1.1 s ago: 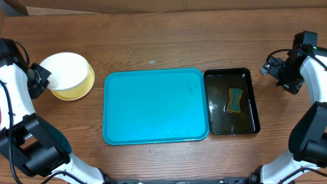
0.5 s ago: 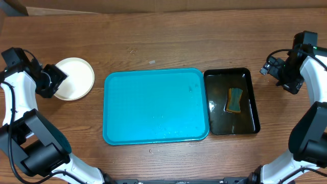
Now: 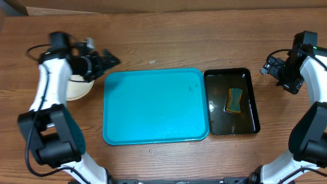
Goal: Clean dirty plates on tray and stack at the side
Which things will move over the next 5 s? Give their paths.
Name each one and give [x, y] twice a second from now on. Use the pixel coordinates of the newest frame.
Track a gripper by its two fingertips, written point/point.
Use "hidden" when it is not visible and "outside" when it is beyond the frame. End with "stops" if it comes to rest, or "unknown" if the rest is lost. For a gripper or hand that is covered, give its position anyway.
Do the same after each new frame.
robot's left gripper: [107, 72]/[122, 61] [141, 75]/[161, 73] [144, 76]/[165, 75] [144, 76]/[165, 75] [144, 76]/[165, 75] [144, 76]/[165, 75] [144, 76]/[165, 75] [144, 76]/[165, 75] [144, 76]/[165, 75] [144, 76]/[165, 75] [140, 72]/[163, 72]
robot's right gripper: [263, 75]/[284, 88] [263, 75]/[284, 88] [262, 75]/[284, 88] [233, 59]/[261, 65] [272, 101]/[311, 97] [274, 104]/[313, 100] [243, 101]/[274, 95] [233, 106]/[260, 102] stops

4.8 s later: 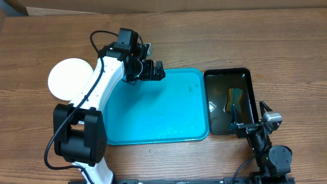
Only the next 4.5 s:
robot's left gripper: [143, 76]/[164, 75] [112, 53]/[142, 56] [82, 97]/[114, 96] [80, 96]/[112, 99] [85, 100]/[114, 102] [95, 108]/[120, 108] stops

